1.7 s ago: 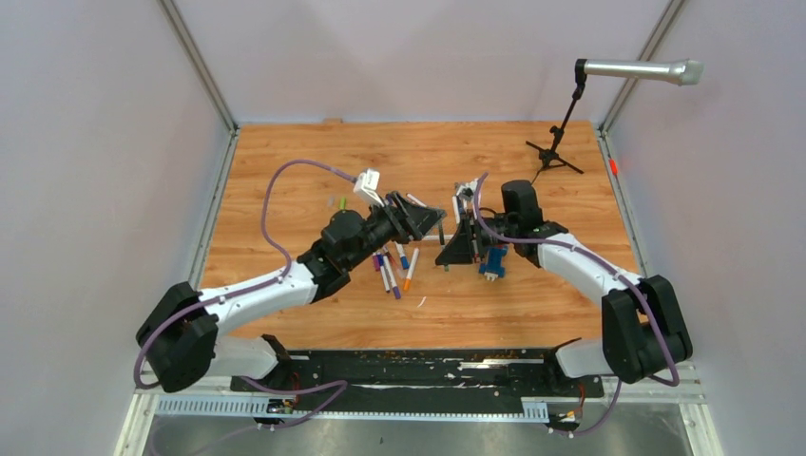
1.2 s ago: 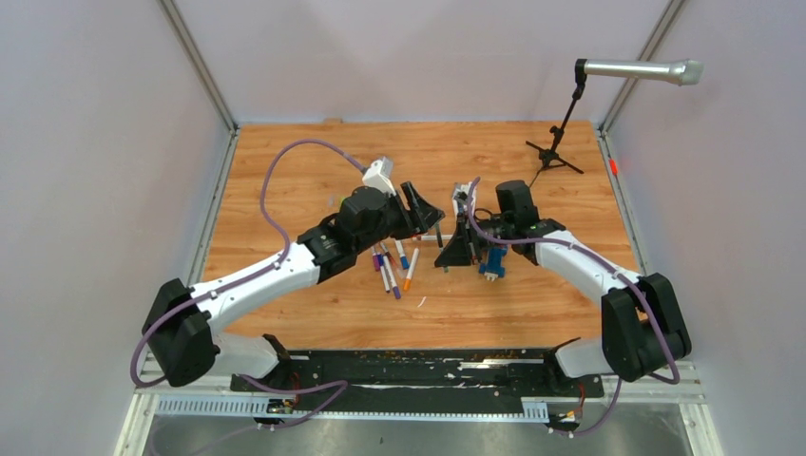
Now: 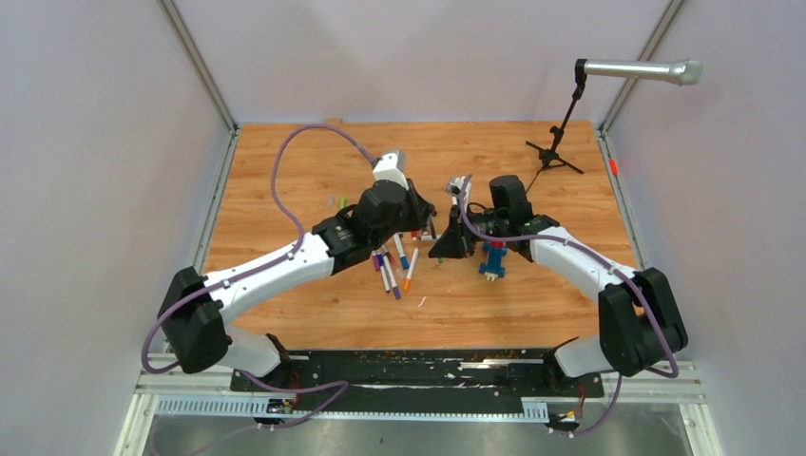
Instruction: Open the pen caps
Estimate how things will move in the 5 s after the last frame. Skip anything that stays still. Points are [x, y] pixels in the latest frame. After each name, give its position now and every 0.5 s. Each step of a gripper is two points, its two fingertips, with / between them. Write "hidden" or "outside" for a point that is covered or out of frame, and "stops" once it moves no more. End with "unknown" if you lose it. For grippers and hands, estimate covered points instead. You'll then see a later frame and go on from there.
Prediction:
thin dark green pen: [435, 239] [435, 245] [461, 225] [466, 219] [471, 215] stops
clear pen cap: [429, 217] [373, 213] [332, 241] hidden hidden hidden hidden hidden hidden hidden [351, 205]
robot's left gripper: [428, 202]/[428, 202] [352, 149]/[352, 149] [332, 216]/[332, 216] [336, 248]/[336, 248] [337, 255]/[337, 255] [337, 255]/[337, 255] [342, 246]/[342, 246] [349, 221]/[349, 221] [359, 206]/[359, 206] [346, 204]/[358, 205] [335, 212]/[354, 212]
robot's right gripper: [428, 256]/[429, 255] [424, 276]/[424, 275] [455, 239]/[456, 238] [470, 217]/[471, 217] [473, 221]/[476, 220] [471, 219]/[477, 219] [475, 216]/[484, 213] [476, 246]/[493, 225] stops

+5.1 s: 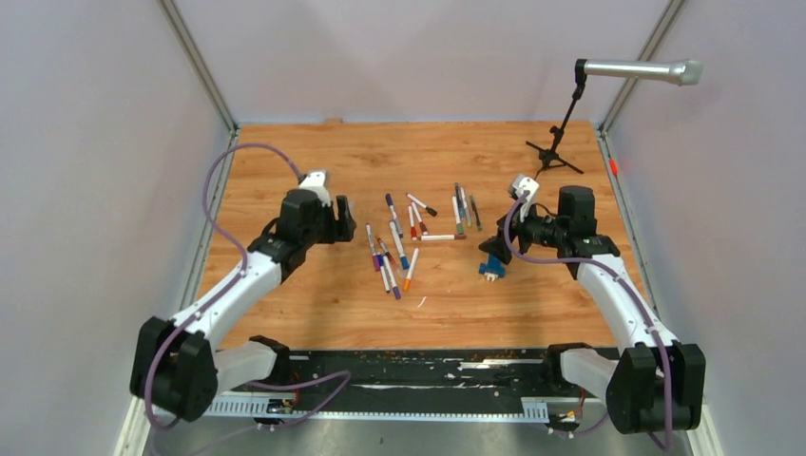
white marker with magenta end: [373, 247] [373, 247] [373, 247] [373, 247] [372, 247] [367, 247] [364, 248] [363, 249] [366, 250] [388, 251] [416, 247]
magenta marker cap: [375, 263] [375, 263] [375, 263] [375, 263] [375, 263] [371, 264] [366, 266] [362, 268] [361, 270] [383, 271] [412, 269]
robot's left gripper: [328, 224]/[354, 223] [333, 254]/[356, 246] [344, 247]/[364, 240] [358, 247]/[375, 242] [363, 245]/[374, 242] [363, 241]/[371, 240] [358, 243]/[358, 243] [357, 250]/[357, 250] [369, 244]/[369, 244] [390, 238]/[390, 238] [419, 233]/[419, 233]
robot's right gripper: [479, 246]/[494, 224] [479, 248]/[493, 226] [480, 248]/[493, 226] [479, 248]/[493, 226] [479, 248]/[493, 226] [479, 248]/[493, 226] [479, 249]/[492, 226] [478, 260]/[487, 237] [482, 270]/[487, 243] [470, 277]/[469, 249] [457, 255]/[456, 237]

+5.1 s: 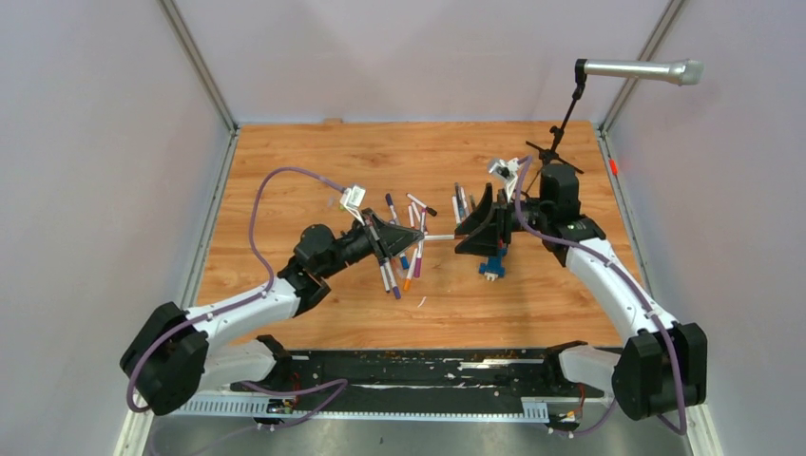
white marker with magenta end: [421, 246] [438, 247] [446, 254] [450, 252] [453, 250] [455, 251] [455, 251] [456, 249] [455, 247] [458, 227] [461, 207]
magenta marker cap: [417, 268] [434, 271] [441, 278] [444, 276] [447, 273] [449, 274] [450, 273] [451, 272] [451, 271] [435, 277] [419, 283]
robot's left gripper: [422, 233]/[422, 233] [441, 237]/[441, 237] [449, 245]/[449, 245] [453, 246]/[453, 246] [448, 247]/[456, 252] [434, 258]/[446, 272] [445, 272]/[453, 279] [455, 276]/[455, 276] [455, 273]/[455, 273] [431, 311]/[431, 311] [424, 300]/[424, 300]
robot's right gripper: [455, 248]/[454, 232] [445, 240]/[445, 231] [445, 237]/[444, 229] [444, 236]/[444, 232] [446, 231]/[446, 230] [450, 231]/[449, 230] [449, 231]/[449, 231] [449, 232]/[449, 231] [445, 240]/[445, 240] [434, 165]/[435, 165] [449, 194]/[451, 193]

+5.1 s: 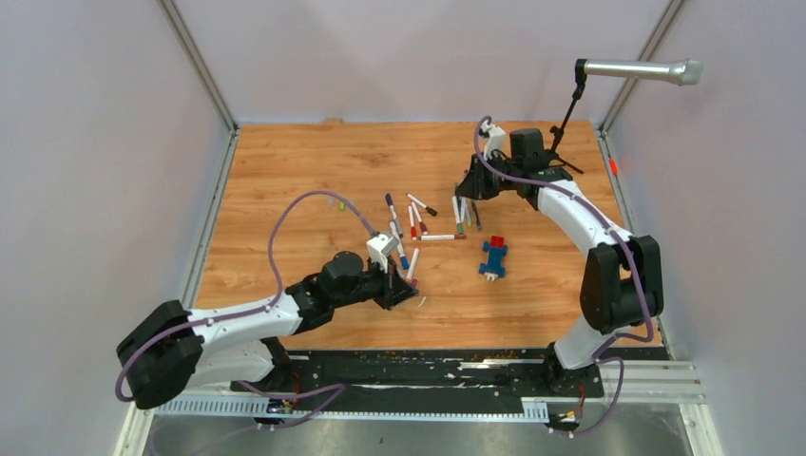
white marker with magenta end: [462, 202] [483, 208] stops
magenta marker cap: [414, 285] [391, 269] [382, 262] [375, 248] [369, 234] [363, 223] [358, 213] stops
robot's left gripper: [417, 290]/[417, 290] [391, 269]/[391, 269] [386, 268]/[386, 268] [382, 261]/[382, 261] [370, 234]/[370, 234] [357, 221]/[357, 221] [352, 210]/[359, 211] [338, 198]/[363, 201] [336, 257]/[366, 253] [351, 279]/[376, 270] [360, 270]/[375, 265]
robot's right gripper: [458, 192]/[460, 191] [482, 195]/[484, 195] [479, 203]/[484, 203] [477, 204]/[482, 204] [474, 210]/[480, 206] [482, 228]/[488, 224] [483, 228]/[489, 223] [486, 227]/[492, 222] [483, 233]/[490, 224] stops

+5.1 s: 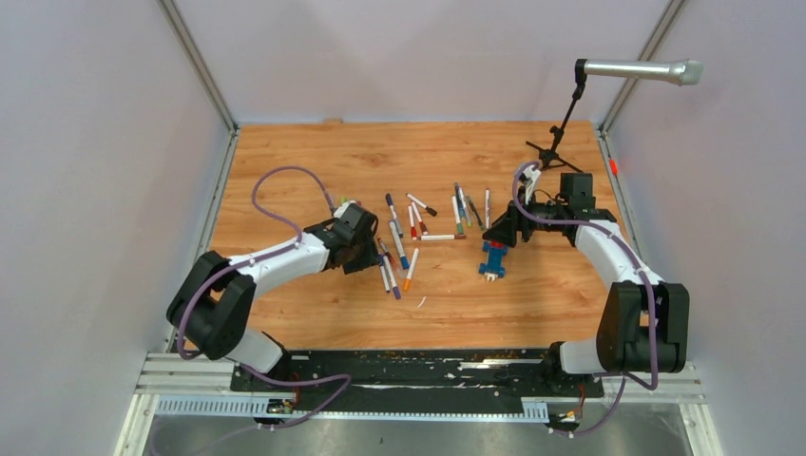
white marker with dark purple end: [384, 273] [384, 273] [384, 273] [383, 273] [377, 275] [373, 276] [405, 255] [423, 246] [434, 243] [437, 242] [432, 247]
dark purple marker cap: [380, 261] [380, 261] [380, 261] [379, 261] [375, 262] [372, 261] [401, 239] [420, 229] [432, 226] [435, 225] [423, 195]
robot's left gripper: [362, 267]/[377, 262] [367, 265]/[381, 261] [368, 263]/[383, 259] [369, 261]/[382, 258] [370, 259]/[378, 258] [371, 260]/[371, 260] [400, 234]/[400, 234] [428, 211]/[428, 211] [435, 217]/[435, 216] [433, 221]/[441, 219] [440, 219]/[440, 219]
robot's right gripper: [483, 235]/[490, 225] [483, 236]/[490, 228] [483, 238]/[490, 229] [483, 238]/[490, 230] [483, 236]/[489, 228] [480, 240]/[486, 231] [447, 263]/[448, 249] [437, 261]/[437, 250] [433, 250]/[433, 250] stops

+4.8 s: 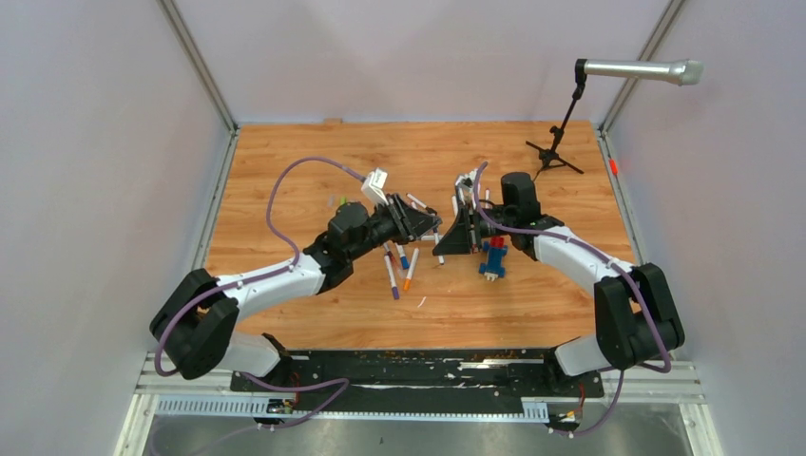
white marker with dark purple end: [437, 242] [427, 253] [427, 256] [478, 225] [503, 206] stops
dark purple marker cap: [435, 225] [411, 161] [377, 149] [355, 198] [349, 232] [350, 243] [352, 246] [355, 235] [358, 221] stops
robot's left gripper: [436, 220]/[440, 219] [424, 177]/[424, 177] [374, 127]/[374, 127] [349, 192]/[349, 192] [350, 230]/[350, 230] [350, 235]/[350, 235] [352, 239]/[352, 239] [356, 232]/[356, 232] [358, 216]/[358, 216] [364, 213]/[367, 213] [359, 217]/[367, 217]
robot's right gripper: [432, 251]/[432, 251] [427, 255]/[427, 254] [422, 270]/[422, 269] [477, 227]/[477, 226] [502, 214]/[503, 214] [496, 209]/[498, 209] [492, 213]/[498, 213] [490, 209]/[498, 205] [485, 224]/[495, 214] stops

